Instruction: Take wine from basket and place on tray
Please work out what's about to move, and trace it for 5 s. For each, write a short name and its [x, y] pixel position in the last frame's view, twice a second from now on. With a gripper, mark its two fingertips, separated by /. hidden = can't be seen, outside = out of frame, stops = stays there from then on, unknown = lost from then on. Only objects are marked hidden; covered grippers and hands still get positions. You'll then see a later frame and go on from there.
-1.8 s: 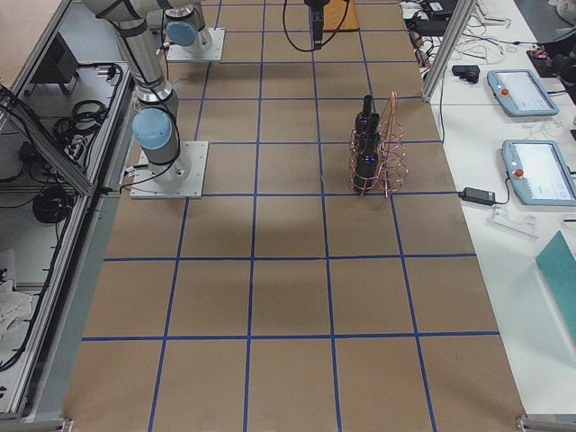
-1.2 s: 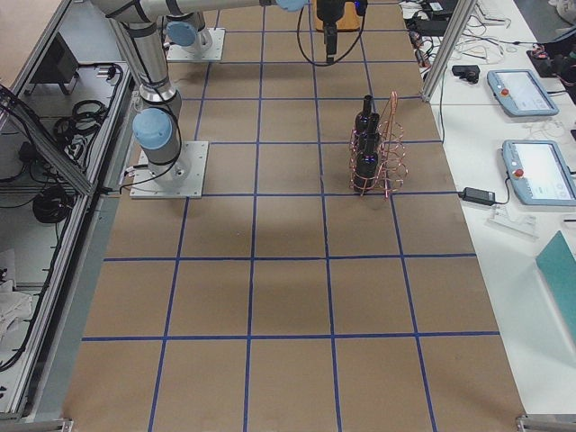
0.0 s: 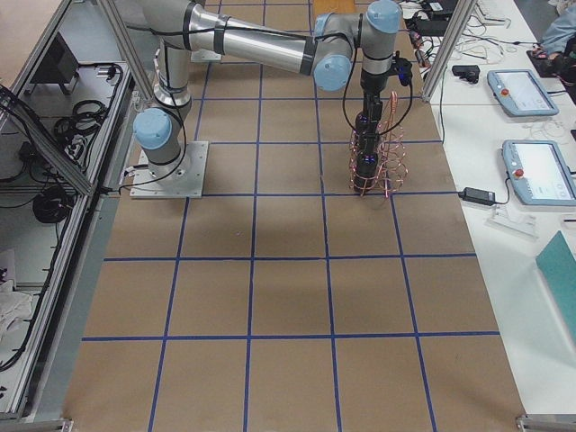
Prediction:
dark wine bottle: [364, 135] [364, 135] [364, 135] [363, 130] [361, 121] [359, 112] [323, 103] [296, 93] [291, 82] [285, 70] [282, 66]
robot's right gripper: [367, 104]/[372, 123] [373, 111]/[377, 129] [375, 116]/[378, 130] [374, 119]/[376, 126] [373, 107]/[374, 114] [362, 80]/[364, 87] [331, 75]/[332, 82] [295, 63]/[294, 69] [288, 48]/[286, 53] [287, 44]/[286, 48] [282, 39]/[280, 43]

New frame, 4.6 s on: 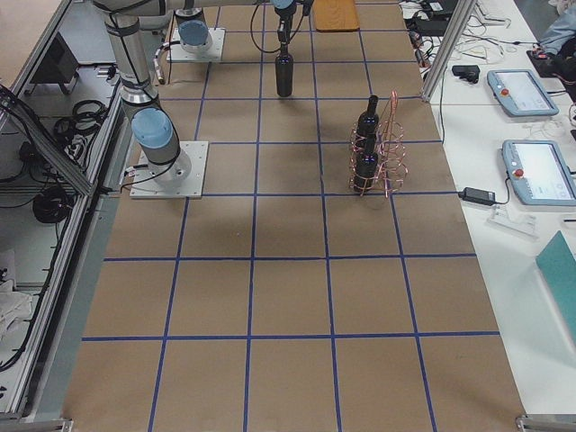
robot's left gripper: outside outside outside outside outside outside outside [277, 11]/[275, 23] [272, 28]/[270, 41] [273, 35]/[270, 47] [272, 41]/[271, 44]
robot's right gripper: [286, 43]/[284, 48] [282, 38]/[279, 43] [282, 37]/[279, 42] [283, 31]/[278, 42] [291, 20]/[288, 35] [304, 27]/[304, 44] [305, 28]/[305, 45] [306, 25]/[306, 42] [314, 27]/[314, 44] stops

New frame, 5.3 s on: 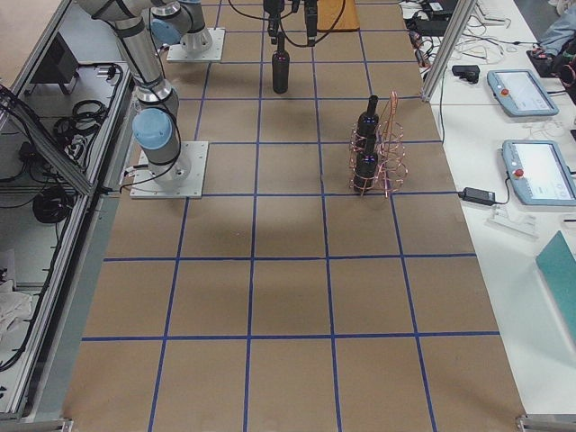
dark wine bottle: [280, 66] [280, 66] [280, 66] [279, 66] [289, 54] [304, 38] [320, 19] [334, 2] stops
robot's left gripper: [272, 41]/[271, 41] [272, 34]/[270, 43] [278, 32]/[275, 44] [277, 36]/[275, 46] [276, 37]/[275, 42] [297, 10]/[296, 15] outside outside outside outside outside

